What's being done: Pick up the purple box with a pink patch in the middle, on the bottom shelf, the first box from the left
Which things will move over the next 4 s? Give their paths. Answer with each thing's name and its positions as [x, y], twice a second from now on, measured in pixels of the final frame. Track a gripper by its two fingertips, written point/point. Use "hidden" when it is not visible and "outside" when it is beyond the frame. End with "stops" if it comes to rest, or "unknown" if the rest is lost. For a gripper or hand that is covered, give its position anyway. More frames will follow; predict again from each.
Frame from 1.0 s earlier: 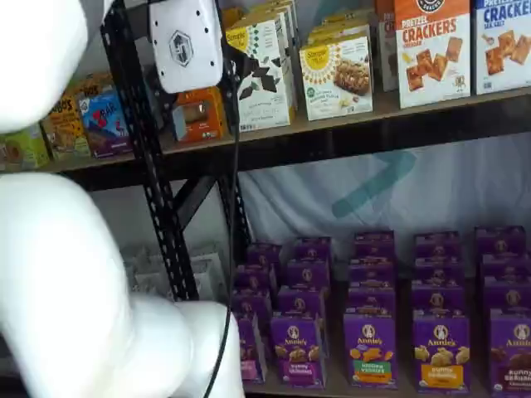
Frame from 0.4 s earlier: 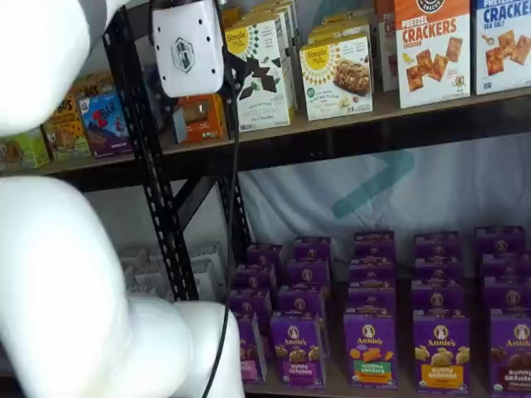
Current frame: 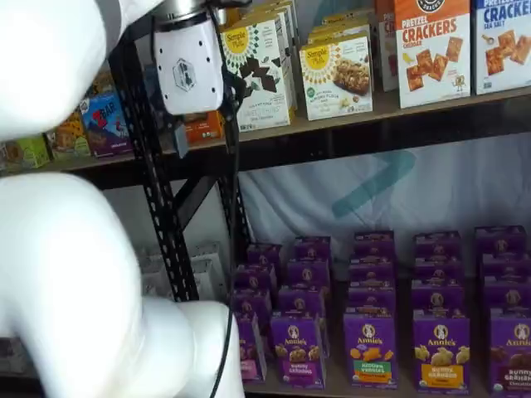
gripper: [184, 151]/[230, 148] [191, 183]/[233, 178] [194, 213]/[234, 211] [202, 248]/[240, 248] [214, 286]/[249, 284] [223, 313]/[258, 314] [227, 330]/[261, 332] [229, 329]/[261, 330] [230, 326]/[260, 326]

